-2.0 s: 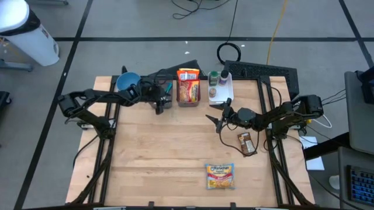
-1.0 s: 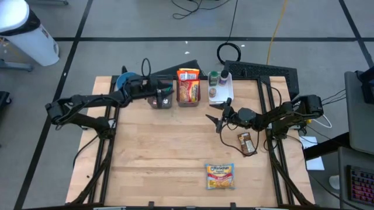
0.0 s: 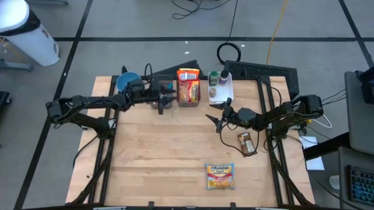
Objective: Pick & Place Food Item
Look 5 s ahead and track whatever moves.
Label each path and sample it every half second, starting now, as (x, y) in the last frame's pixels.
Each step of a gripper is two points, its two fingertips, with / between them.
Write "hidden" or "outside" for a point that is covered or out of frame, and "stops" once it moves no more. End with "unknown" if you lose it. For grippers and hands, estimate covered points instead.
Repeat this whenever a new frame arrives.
robot's left gripper: (176, 92)/(178, 98) (180, 106)/(179, 112) (177, 116)/(176, 124) (161, 123)/(159, 130) (160, 137)/(157, 144) (164, 153)/(160, 161) (175, 177)/(171, 185) (186, 190)/(182, 198) (188, 193)/(184, 201) stops
robot's right gripper: (205, 114)/(209, 105) (205, 114)/(209, 106) (205, 114)/(209, 106) (205, 126)/(206, 118) (200, 144)/(201, 134) (193, 158)/(196, 147) (209, 164)/(212, 153) (235, 151)/(239, 145) (241, 149)/(248, 140) (238, 153)/(246, 145) (233, 147)/(239, 141)

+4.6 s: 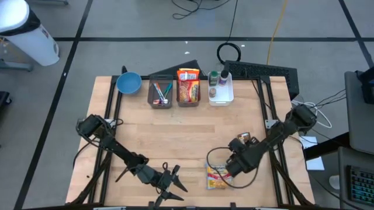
robot's right gripper: (238, 152)/(246, 144) (234, 146)/(240, 140) (239, 146)/(243, 141) (242, 146)/(245, 142) (244, 145)/(244, 145) (241, 144)/(241, 144) (246, 140)/(246, 140) (240, 147)/(245, 141) (242, 146)/(245, 142) (242, 146)/(244, 142) (245, 149)/(247, 145)

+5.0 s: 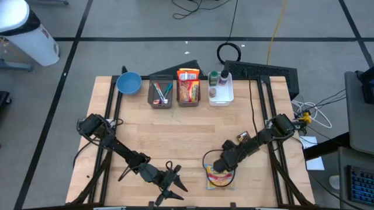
brown and orange snack packet: (248, 143) (248, 143) (247, 142) (244, 142) (235, 146) (227, 148) (221, 149) (213, 147) (193, 145) (188, 143) (186, 142)
robot's left gripper: (188, 193)/(184, 201) (188, 193)/(184, 201) (188, 193)/(184, 201) (188, 193)/(184, 201) (188, 192)/(184, 200) (189, 190)/(185, 198) (188, 174)/(185, 182) (180, 148)/(179, 156) (181, 142)/(179, 151) (182, 138)/(182, 146) (184, 138)/(183, 146)
robot's right gripper: (244, 149)/(247, 146) (246, 148)/(248, 145) (249, 147)/(250, 145) (249, 146)/(249, 146) (241, 143)/(241, 143) (235, 144)/(235, 144) (227, 146)/(227, 146) (221, 143)/(221, 143) (202, 144)/(202, 144) (196, 142)/(196, 142) (194, 142)/(194, 142)

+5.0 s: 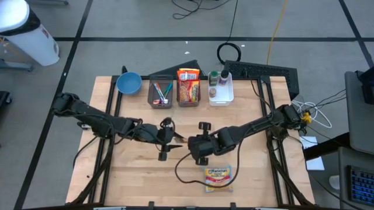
brown and orange snack packet: (186, 142) (186, 142) (186, 141) (185, 141) (185, 143) (185, 146) (184, 143) (181, 139) (179, 135) (178, 137) (179, 140)
robot's left gripper: (184, 138)/(183, 146) (183, 137)/(183, 145) (183, 136)/(183, 144) (183, 139)/(183, 141) (183, 142)/(183, 143) (183, 143)/(183, 143) (179, 140)/(179, 140) (174, 133)/(174, 133) (167, 132)/(167, 132) (169, 136)/(169, 136) (167, 138)/(167, 138)
robot's right gripper: (194, 142)/(194, 142) (192, 142)/(192, 142) (192, 142)/(192, 142) (191, 142)/(191, 142) (191, 142)/(191, 142) (187, 148)/(188, 144) (188, 143)/(190, 131) (202, 139)/(206, 128) (208, 145)/(210, 134) (188, 149)/(189, 137) (185, 153)/(186, 140)

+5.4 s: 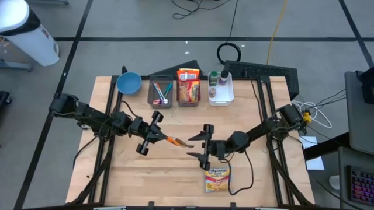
brown and orange snack packet: (179, 142) (178, 143) (179, 140) (180, 135) (182, 136) (183, 138) (184, 139) (184, 139) (183, 138) (183, 138) (187, 138)
robot's left gripper: (167, 138)/(167, 138) (167, 137)/(167, 137) (168, 136)/(168, 137) (178, 127)/(175, 137) (181, 125)/(179, 138) (189, 128)/(187, 139) (189, 129)/(187, 138) (188, 130)/(187, 136) (188, 133)/(188, 133) (187, 133)/(187, 134) (189, 136)/(189, 136)
robot's right gripper: (187, 153)/(189, 141) (188, 150)/(188, 146) (188, 144)/(188, 143) (189, 135)/(189, 135) (192, 135)/(192, 135) (191, 136)/(191, 136) (192, 136)/(192, 136) (192, 136)/(192, 136) (191, 136)/(191, 136) (191, 136)/(191, 135) (196, 138)/(196, 129)

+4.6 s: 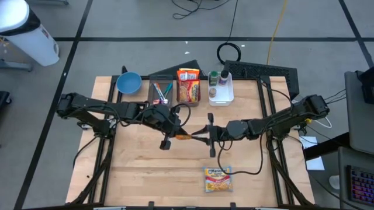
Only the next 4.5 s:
brown and orange snack packet: (183, 137) (188, 138) (192, 137) (194, 136) (195, 135) (194, 135) (195, 135) (199, 129) (211, 105) (217, 89)
robot's left gripper: (187, 134)/(187, 134) (191, 135)/(191, 136) (195, 134)/(195, 134) (197, 131)/(197, 131) (197, 131)/(197, 131) (197, 130)/(197, 131) (198, 129)/(197, 133) (184, 111)/(183, 123) (176, 123)/(171, 134) (172, 131)/(167, 142)
robot's right gripper: (191, 137)/(191, 134) (198, 138)/(197, 129) (196, 134)/(196, 126) (197, 134)/(197, 127) (197, 133)/(197, 128) (198, 131)/(198, 131) (198, 131)/(198, 131) (200, 128)/(200, 128) (209, 101)/(209, 101) (221, 79)/(221, 79)

